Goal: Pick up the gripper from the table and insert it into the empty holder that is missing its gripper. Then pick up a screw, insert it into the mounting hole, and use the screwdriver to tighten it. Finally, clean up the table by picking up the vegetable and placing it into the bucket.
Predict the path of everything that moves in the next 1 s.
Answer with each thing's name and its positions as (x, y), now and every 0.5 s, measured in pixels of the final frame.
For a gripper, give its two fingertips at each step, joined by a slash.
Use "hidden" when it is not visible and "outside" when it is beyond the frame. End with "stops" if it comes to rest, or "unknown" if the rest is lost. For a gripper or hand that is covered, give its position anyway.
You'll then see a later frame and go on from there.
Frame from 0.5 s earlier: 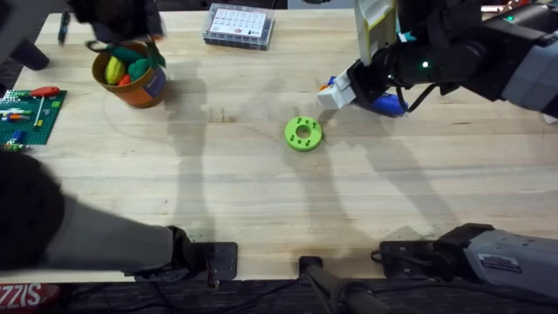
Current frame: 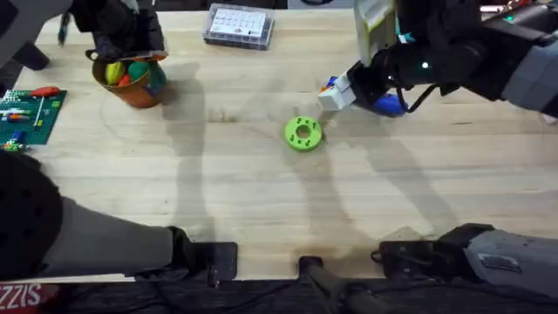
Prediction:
toy carrot with green leaves: (153, 64) (85, 68) (101, 71)
left gripper: (163, 54)/(147, 58) (96, 54)/(79, 64) (113, 59)/(96, 70)

